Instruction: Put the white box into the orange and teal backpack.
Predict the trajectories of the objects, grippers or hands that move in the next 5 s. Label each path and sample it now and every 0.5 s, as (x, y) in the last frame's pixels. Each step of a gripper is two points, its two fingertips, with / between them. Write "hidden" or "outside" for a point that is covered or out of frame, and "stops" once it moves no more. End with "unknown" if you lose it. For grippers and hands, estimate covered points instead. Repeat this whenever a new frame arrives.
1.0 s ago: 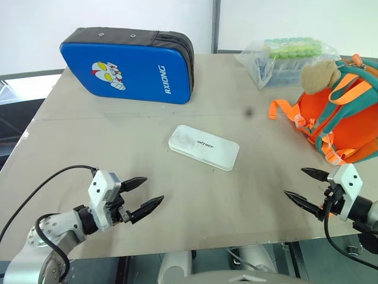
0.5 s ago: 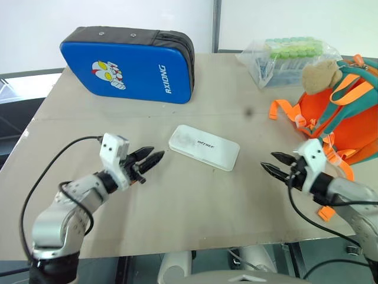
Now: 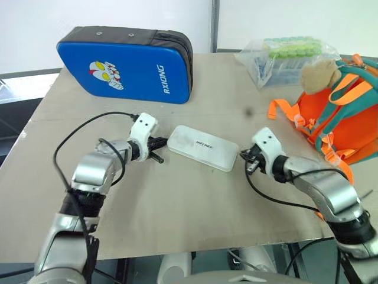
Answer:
white plastic box: (204, 147) (209, 150) (209, 150) (211, 150) (215, 166) (214, 166) (200, 168) (206, 156) (216, 138) (197, 127) (166, 113)
orange and teal backpack: (348, 112) (348, 112) (348, 112) (348, 112) (348, 112) (348, 112) (348, 112) (348, 112) (349, 111) (324, 110) (284, 112)
beige plush keychain: (320, 76) (320, 76) (320, 76) (320, 76) (320, 76) (320, 76) (320, 76) (320, 76) (321, 76) (297, 79) (253, 96)
left gripper: (167, 139)/(168, 141) (175, 169)/(177, 171) (154, 142)/(155, 144) (175, 142)/(177, 144) (175, 174)/(177, 176) (174, 168)/(176, 166) (189, 170)/(192, 167) (194, 159)/(197, 155) (204, 142)/(206, 138) (186, 133)/(189, 129) (158, 124)/(161, 119)
right gripper: (241, 152)/(240, 154) (236, 149)/(234, 151) (256, 159)/(254, 162) (247, 154)/(246, 157) (250, 153)/(249, 155) (249, 153)/(247, 154) (236, 155)/(234, 157) (306, 140)/(281, 150) (329, 109)/(313, 115) (306, 106)/(301, 109) (270, 120)/(266, 123)

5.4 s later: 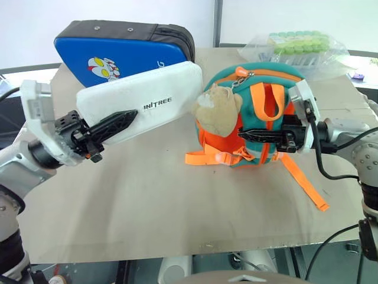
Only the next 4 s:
white plastic box: (142, 102) (198, 108) hidden hidden hidden hidden hidden hidden hidden
orange and teal backpack: (252, 114) (259, 115) (258, 116) (252, 109) (251, 106) (249, 105) (251, 101) (256, 107) (260, 112)
beige plush keychain: (217, 109) (240, 116) (234, 115) (234, 111) (232, 98) (203, 96) (191, 132) (185, 140) (198, 149)
left gripper: (136, 117)/(138, 111) (180, 117)/(185, 118) (248, 114)/(252, 115) (179, 82)/(184, 88) (238, 111)/(244, 106) (201, 100)/(204, 93) (192, 135)/(195, 131) (177, 140)/(191, 143) (168, 141)/(185, 154)
right gripper: (240, 131)/(238, 134) (250, 130)/(248, 133) (247, 131)/(245, 134) (249, 117)/(247, 120) (246, 117)/(243, 120) (255, 99)/(253, 102) (275, 86)/(272, 89) (285, 106)/(269, 120) (294, 125)/(276, 149)

